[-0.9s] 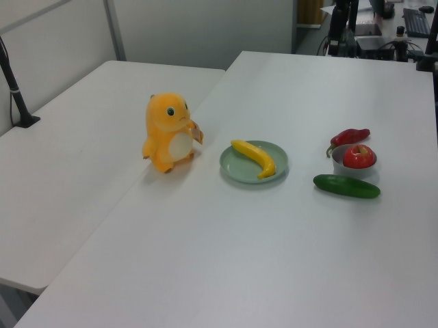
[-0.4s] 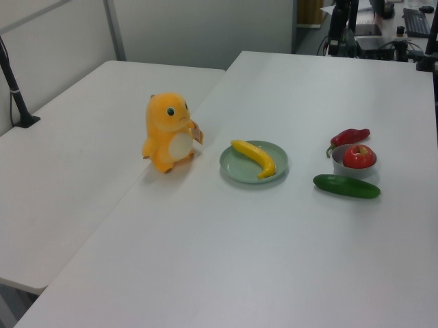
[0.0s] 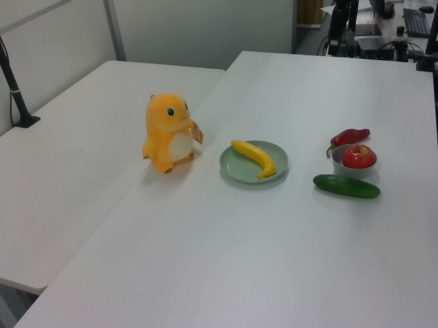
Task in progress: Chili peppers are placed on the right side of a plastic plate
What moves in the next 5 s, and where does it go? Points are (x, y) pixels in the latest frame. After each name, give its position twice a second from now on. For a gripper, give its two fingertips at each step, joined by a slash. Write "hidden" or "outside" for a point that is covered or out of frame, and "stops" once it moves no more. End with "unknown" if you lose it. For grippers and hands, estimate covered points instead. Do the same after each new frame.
red chili pepper: (348, 138) (348, 138) (348, 138) (348, 138) (348, 138) (348, 138) (348, 138) (346, 138) (342, 132) (324, 102) (295, 90)
gripper: (337, 42)/(332, 54) (336, 42)/(335, 54) (340, 40)/(351, 50) (361, 69)/(372, 77) (361, 96)/(372, 105) (352, 117)/(363, 129) (351, 128)/(359, 138) (353, 133)/(357, 138) (350, 128)/(354, 133) (335, 100)/(337, 104) (308, 86)/(306, 90)

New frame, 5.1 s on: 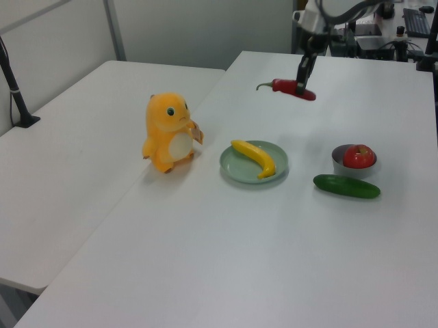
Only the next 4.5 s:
red chili pepper: (290, 90) (269, 117) (261, 134) stops
gripper: (303, 90)/(300, 93) (280, 118)/(276, 121) (272, 136)/(269, 140) (273, 130)/(266, 138) (280, 94)/(270, 102) (316, 46)/(305, 49) (344, 33)/(325, 37) (352, 36)/(334, 45) (346, 45)/(331, 56) (332, 46)/(325, 58)

